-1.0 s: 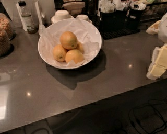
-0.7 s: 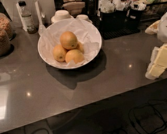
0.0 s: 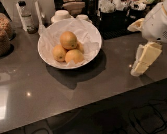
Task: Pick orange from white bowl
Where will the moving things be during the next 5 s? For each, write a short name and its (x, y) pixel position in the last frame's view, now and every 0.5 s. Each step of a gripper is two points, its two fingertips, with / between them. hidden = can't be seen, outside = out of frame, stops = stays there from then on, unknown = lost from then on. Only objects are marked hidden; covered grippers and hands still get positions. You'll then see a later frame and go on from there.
robot gripper: (128, 29)/(134, 74) (103, 24)/(112, 70) (81, 21)/(90, 66) (60, 18)/(69, 63) (52, 15)/(62, 60) (52, 11)/(64, 54) (54, 6)/(68, 44) (63, 14)/(74, 47) (69, 20)/(77, 49) (69, 24)/(77, 51) (65, 27)/(75, 52)

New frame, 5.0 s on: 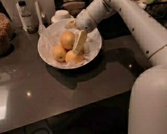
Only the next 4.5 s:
orange: (69, 40) (69, 40) (69, 40) (69, 40) (68, 40) (69, 40) (71, 41) (79, 42) (98, 43) (108, 43)
robot gripper: (65, 27)/(75, 52) (64, 29)/(75, 53) (64, 31)/(73, 53) (63, 33)/(70, 52) (63, 35)/(68, 50) (63, 35)/(68, 51) (64, 34)/(70, 54) (71, 34)/(77, 56) (88, 33)/(94, 59) (97, 32)/(103, 59)

